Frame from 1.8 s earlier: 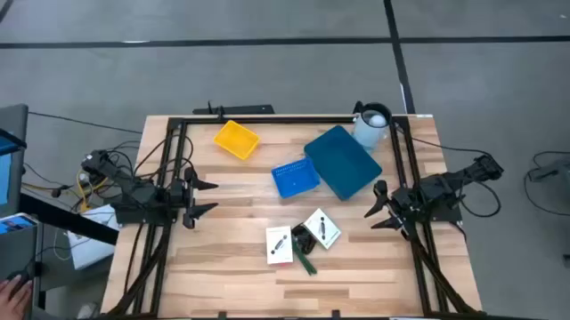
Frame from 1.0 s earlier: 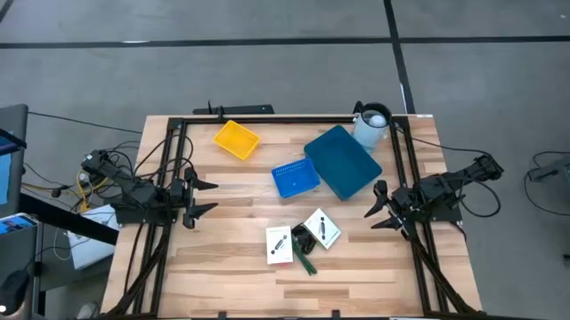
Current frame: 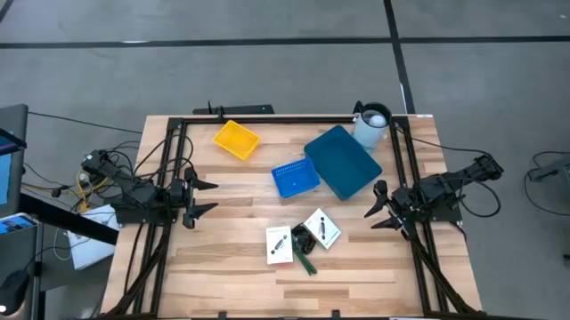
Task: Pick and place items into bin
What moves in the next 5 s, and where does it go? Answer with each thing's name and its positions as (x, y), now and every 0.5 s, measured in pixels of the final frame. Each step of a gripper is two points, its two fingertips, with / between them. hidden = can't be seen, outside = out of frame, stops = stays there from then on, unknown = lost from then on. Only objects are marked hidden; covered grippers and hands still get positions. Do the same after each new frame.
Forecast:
robot's right gripper: (371, 227)/(365, 218) (371, 227)/(365, 218) (371, 227)/(365, 218) (371, 227)/(365, 218) (371, 227)/(365, 217) (374, 214)/(367, 205) (354, 217)/(351, 207) (348, 221)/(346, 210) (339, 227)/(334, 216) (330, 208)/(324, 198) (328, 207)/(323, 199)

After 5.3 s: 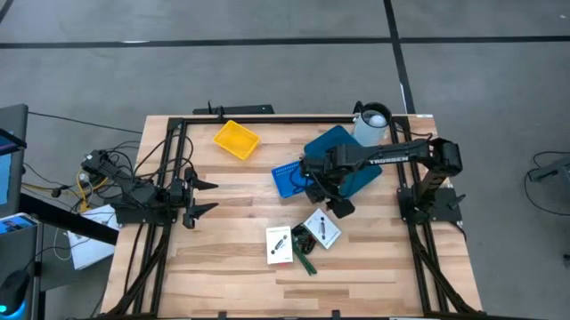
robot's right gripper: (327, 210)/(321, 202) (321, 210)/(315, 202) (318, 208)/(313, 200) (318, 209)/(313, 202) (317, 210)/(312, 203) (317, 210)/(312, 203) (318, 214)/(313, 207) (318, 217)/(313, 211) stops

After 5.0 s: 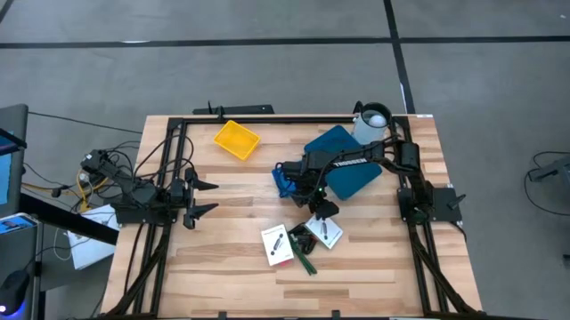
white product box: (324, 229) (324, 229) (324, 228) (319, 230) (321, 229) (323, 225) (326, 219) (329, 206) (327, 171) (330, 146) (339, 153)
robot's right gripper: (318, 220)/(313, 214) (317, 220)/(312, 214) (315, 218)/(312, 215) (313, 215)/(313, 215) (315, 214)/(315, 214) (318, 208)/(318, 208) (323, 201)/(323, 201) (329, 191)/(329, 191) (324, 157)/(324, 157) (343, 115)/(343, 115) (345, 118)/(345, 118)

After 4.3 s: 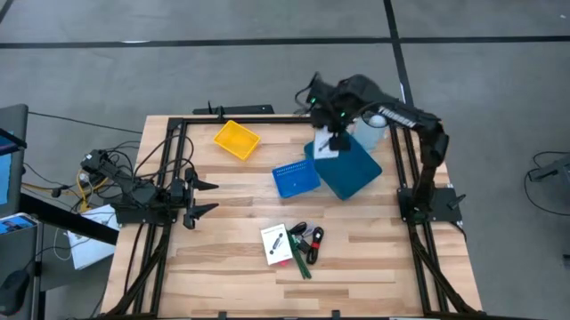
white product box: (326, 142) (335, 150) (343, 157) (352, 164) (349, 164) (347, 163) (346, 163) (346, 163) hidden (346, 163) (346, 163)
robot's right gripper: (333, 127)/(333, 127) (344, 113)/(344, 113) (349, 133)/(349, 133) (354, 150)/(354, 150) (352, 150)/(352, 150) (351, 151)/(351, 148) (351, 150)/(352, 145) (313, 172)/(314, 168) (307, 214)/(307, 207) (314, 216)/(317, 210) (308, 251)/(310, 247)

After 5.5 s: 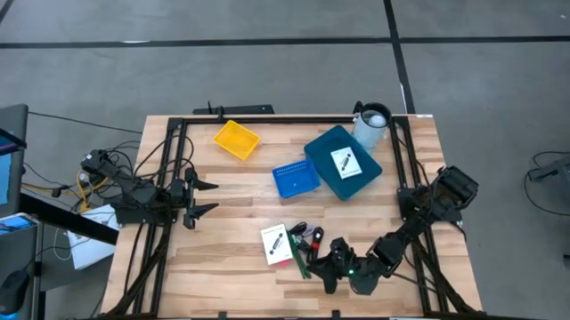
robot's right gripper: (306, 267)/(309, 263) (298, 267)/(304, 262) (296, 262)/(303, 258) (296, 259)/(303, 256) (296, 258)/(303, 255) (293, 257)/(300, 255) (289, 257)/(296, 255) (288, 256)/(296, 255) stops

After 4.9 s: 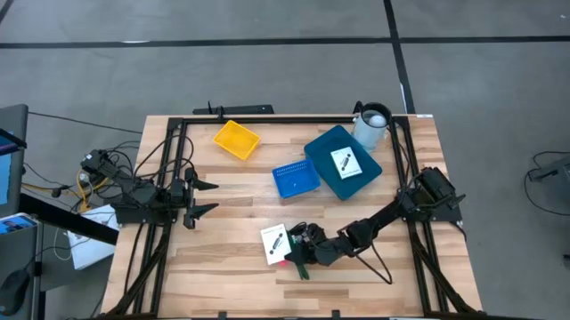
white product box: (276, 244) (276, 244) (276, 244) (276, 244) (275, 244) (275, 245) (275, 244) (284, 237) (304, 215) (327, 187) (349, 160)
robot's right gripper: (285, 257)/(293, 256) (284, 255)/(292, 254) (284, 255)/(291, 254) (286, 254)/(289, 254) (287, 253)/(289, 253) (287, 255)/(289, 255) (287, 255)/(289, 255) (296, 249)/(298, 248) (313, 232)/(316, 230) (340, 198)/(343, 197) (361, 170)/(363, 169)

